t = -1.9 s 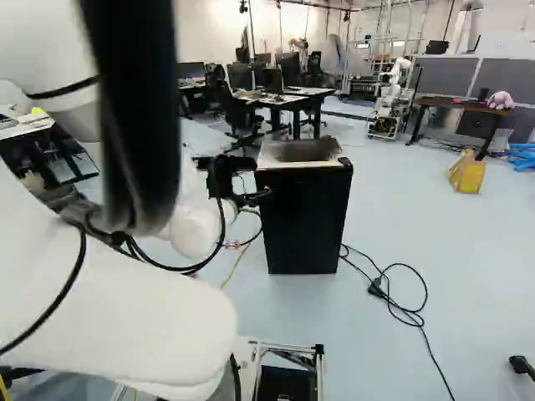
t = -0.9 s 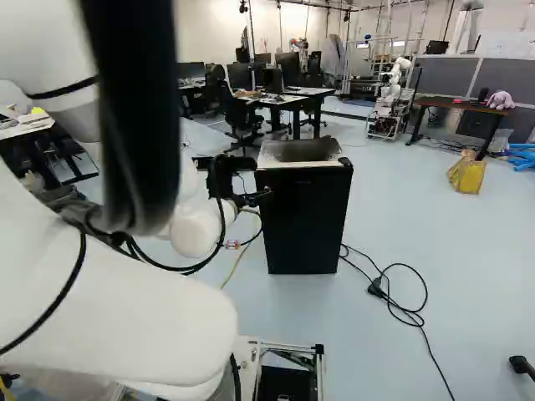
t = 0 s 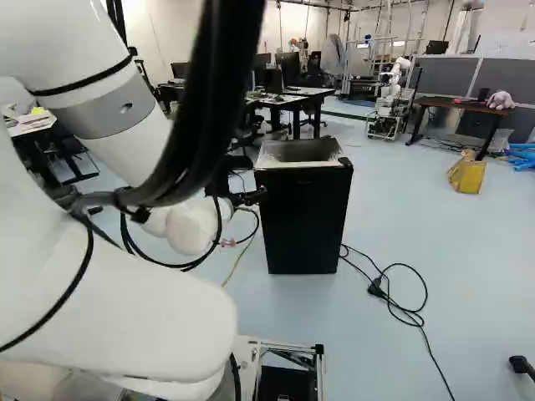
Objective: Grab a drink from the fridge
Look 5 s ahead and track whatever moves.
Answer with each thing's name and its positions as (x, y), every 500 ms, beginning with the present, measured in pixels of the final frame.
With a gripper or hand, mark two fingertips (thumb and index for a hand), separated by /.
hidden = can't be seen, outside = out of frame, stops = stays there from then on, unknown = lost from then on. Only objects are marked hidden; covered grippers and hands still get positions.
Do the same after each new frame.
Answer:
black gripper with orange fingertips: (230, 178)/(266, 190) (229, 180)/(264, 192) (229, 182)/(262, 195) (228, 184)/(260, 197) (229, 187)/(260, 201) (231, 191)/(261, 203) (237, 191)/(263, 203) (242, 188)/(266, 201) (246, 182)/(267, 197) (249, 178)/(268, 195) (250, 175)/(268, 193)

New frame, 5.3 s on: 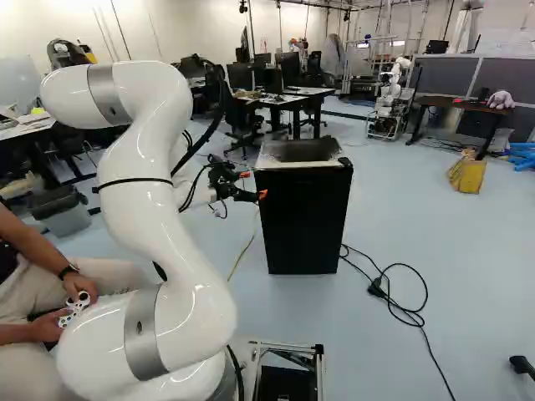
black mini fridge door: (303, 220) (303, 220) (303, 220) (303, 220) (303, 220) (303, 220) (303, 221) (304, 224) (305, 229) (305, 232) (306, 234)
black gripper with orange fingertips: (250, 174)/(267, 192) (250, 175)/(267, 190) (250, 176)/(267, 190) (251, 175)/(269, 188) (253, 173)/(271, 187) (256, 172)/(274, 187) (257, 172)/(276, 188) (259, 176)/(278, 190) (261, 181)/(280, 195) (264, 188)/(283, 202) (265, 196)/(288, 210)
human hand on the right: (76, 301)/(94, 302) (84, 293)/(94, 302) (75, 301)/(94, 302) (71, 303)/(94, 302) (69, 303)/(93, 302) (68, 304)/(93, 301) stops

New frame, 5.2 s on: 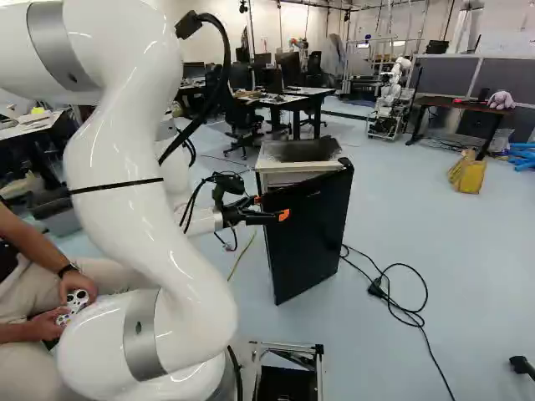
black mini fridge door: (307, 235) (312, 240) (317, 244) (324, 249) (330, 251) (336, 253) (346, 255) (354, 255) (361, 255) stops
black gripper with orange fingertips: (265, 199)/(289, 213) (276, 207)/(299, 224) (287, 216)/(311, 237) (306, 225)/(326, 252) (323, 232)/(340, 263) (340, 236)/(354, 272) (359, 239)/(371, 278) (380, 241)/(388, 282) (390, 242)/(397, 284) (373, 238)/(387, 277) (341, 227)/(365, 256)

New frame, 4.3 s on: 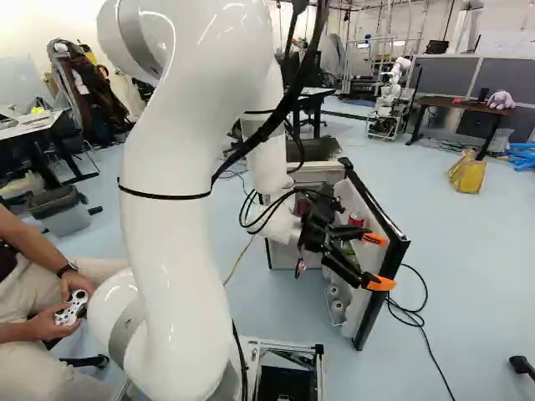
black gripper with orange fingertips: (386, 242)/(395, 285) (354, 231)/(373, 265) (322, 223)/(350, 246) (297, 219)/(329, 234) (282, 216)/(315, 226) (277, 215)/(309, 224) (277, 214)/(307, 223) (283, 214)/(310, 223) (286, 214)/(312, 222) stops
human hand on the right: (66, 300)/(91, 300) (68, 299)/(91, 299) (69, 299)/(91, 298) (70, 301)/(92, 298) (71, 302)/(92, 298) (73, 302)/(92, 298) (74, 302)/(93, 298) (76, 301)/(94, 297) (78, 301)/(94, 297) (79, 301)/(94, 297) (81, 295)/(95, 296)

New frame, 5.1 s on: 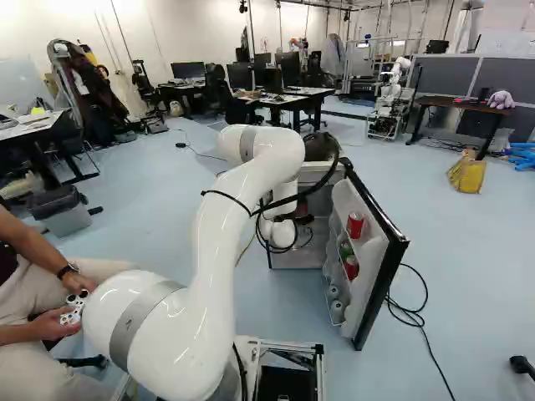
human hand on the right: (82, 293)/(95, 296) (82, 293)/(95, 296) (80, 295)/(95, 296) (77, 297)/(95, 296) (79, 295)/(94, 296) (81, 294)/(94, 296) (81, 296)/(94, 296) (74, 302)/(94, 296) stops

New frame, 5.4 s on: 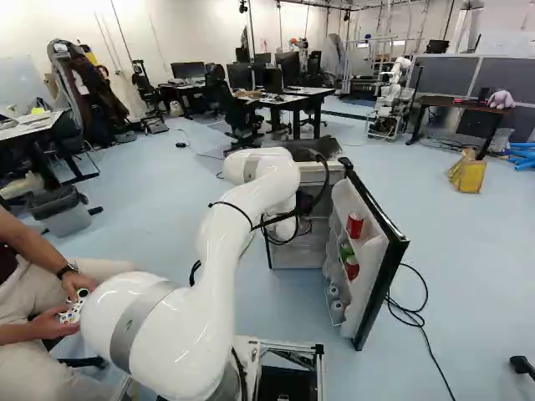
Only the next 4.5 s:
red soda can: (303, 206) (303, 206) (303, 206) (303, 206) (302, 205) (301, 202) (299, 201) (298, 200) stops
black gripper with orange fingertips: (292, 206)/(313, 209) (293, 206)/(313, 208) (295, 206)/(310, 208) (297, 206)/(308, 208) (296, 205)/(308, 206) (295, 202)/(307, 204) (294, 202)/(306, 203) (292, 201)/(304, 203) stops

